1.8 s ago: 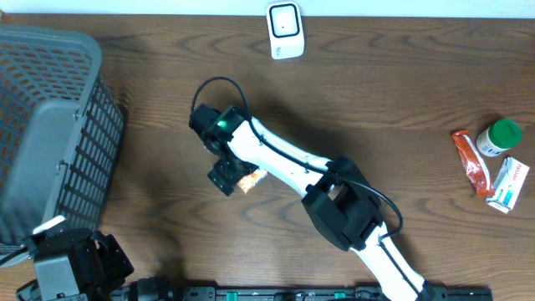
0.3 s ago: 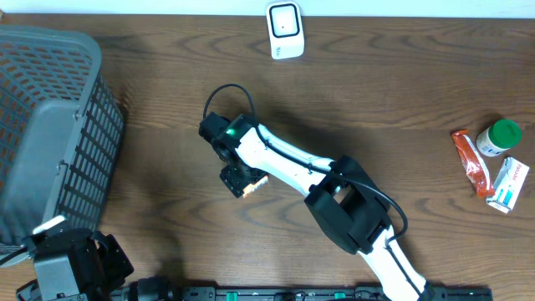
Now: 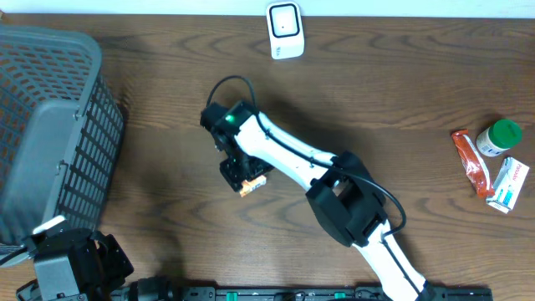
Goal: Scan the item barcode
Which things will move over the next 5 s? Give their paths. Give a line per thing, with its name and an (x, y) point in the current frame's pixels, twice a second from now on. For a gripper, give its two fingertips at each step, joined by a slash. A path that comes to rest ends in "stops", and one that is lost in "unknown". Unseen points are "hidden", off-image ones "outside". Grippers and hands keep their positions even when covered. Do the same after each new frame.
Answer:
small orange box: (252, 183) (262, 163) (277, 151) (281, 128) (275, 84) (276, 54) hidden (277, 18) hidden (425, 94) (446, 114)
right gripper: (238, 189)/(264, 174) (248, 166)/(278, 156) (262, 152)/(293, 147) (267, 127)/(298, 127) (265, 84)/(291, 85) (271, 41)/(291, 42) (275, 13)/(294, 14) (271, 18)/(290, 16) (294, 30)/(315, 28) (370, 70)/(398, 71) (431, 112)/(460, 119)

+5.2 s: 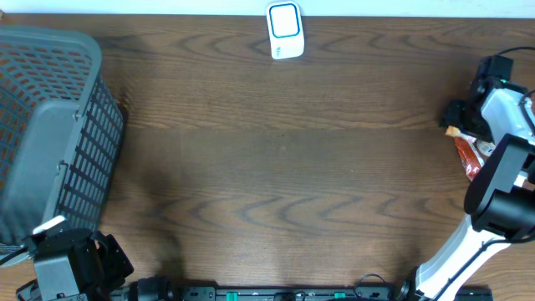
right gripper: (444, 125)/(472, 135) outside outside outside outside outside outside outside (431, 181)/(502, 173) (412, 166)/(473, 159) (402, 164)/(456, 162)

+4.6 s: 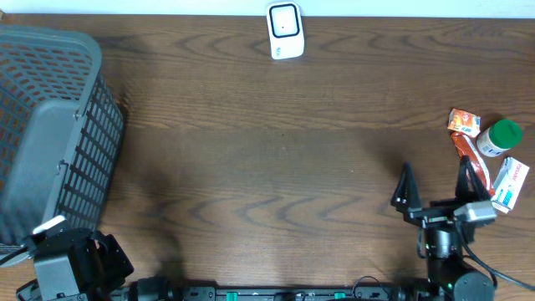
left gripper: (60, 247)/(111, 236) (60, 247)/(111, 236) (60, 247)/(111, 236) (60, 247)/(111, 236) (59, 241)/(110, 228) (61, 211)/(115, 195) (104, 187)/(156, 178) (137, 170)/(182, 167) stops
right gripper: (407, 162)/(466, 156) (401, 165)/(454, 163) (395, 167)/(442, 171) stops

